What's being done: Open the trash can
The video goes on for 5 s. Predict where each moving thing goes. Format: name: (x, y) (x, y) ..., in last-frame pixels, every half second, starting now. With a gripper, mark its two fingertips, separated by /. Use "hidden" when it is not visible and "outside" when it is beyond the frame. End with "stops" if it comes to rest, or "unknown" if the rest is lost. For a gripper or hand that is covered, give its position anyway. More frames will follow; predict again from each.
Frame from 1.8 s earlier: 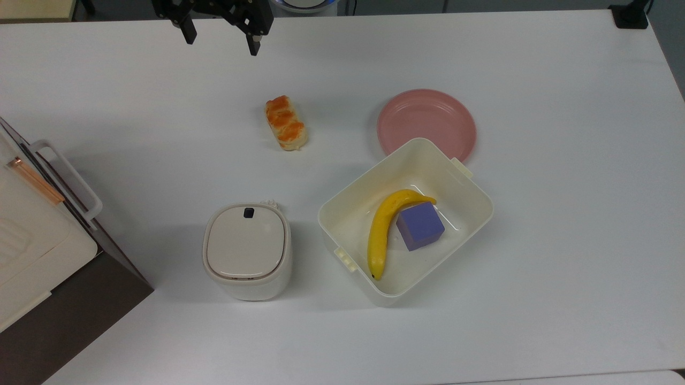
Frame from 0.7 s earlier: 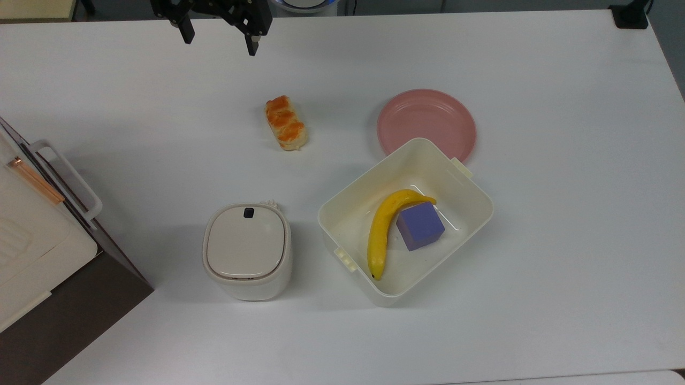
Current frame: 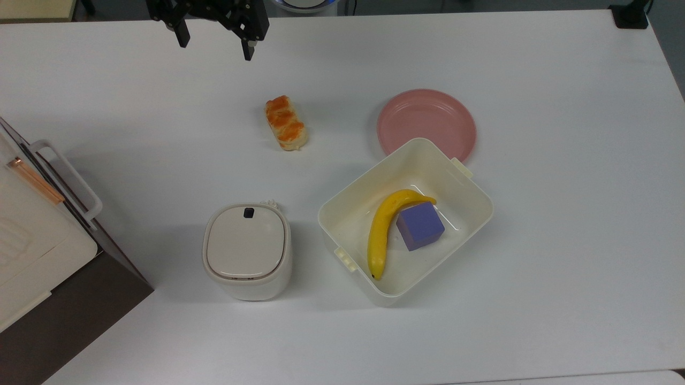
gripper: (189, 45)/(248, 57) (192, 49)/(251, 59) (193, 50)/(252, 60) (193, 50)/(252, 60) (198, 55)/(247, 63) (235, 114)/(235, 114) (224, 166)/(224, 166) (225, 197)/(226, 197) (233, 207)/(234, 207) (235, 212)/(235, 212) (234, 215)/(235, 215)

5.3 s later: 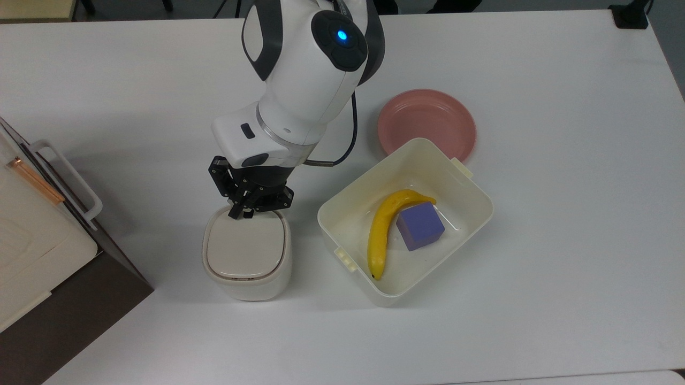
gripper: (234, 215)/(235, 215) (243, 216)/(243, 216) (243, 216)/(244, 216) (240, 216)/(241, 216) (246, 216)/(247, 216) (247, 216)/(247, 216) (249, 216)/(250, 217) (257, 218)/(257, 218) (251, 218)/(252, 218) (252, 217)/(253, 217) (237, 212)/(237, 212)

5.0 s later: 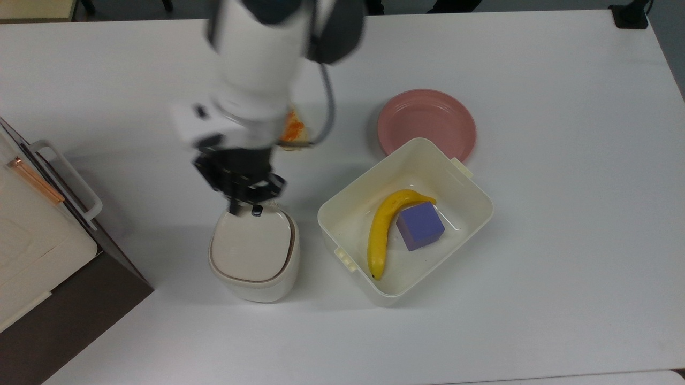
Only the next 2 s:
gripper: (233, 211)/(234, 211) (166, 131)/(167, 131) (176, 86)/(194, 89) (168, 51)/(229, 60) (186, 32)/(247, 40)

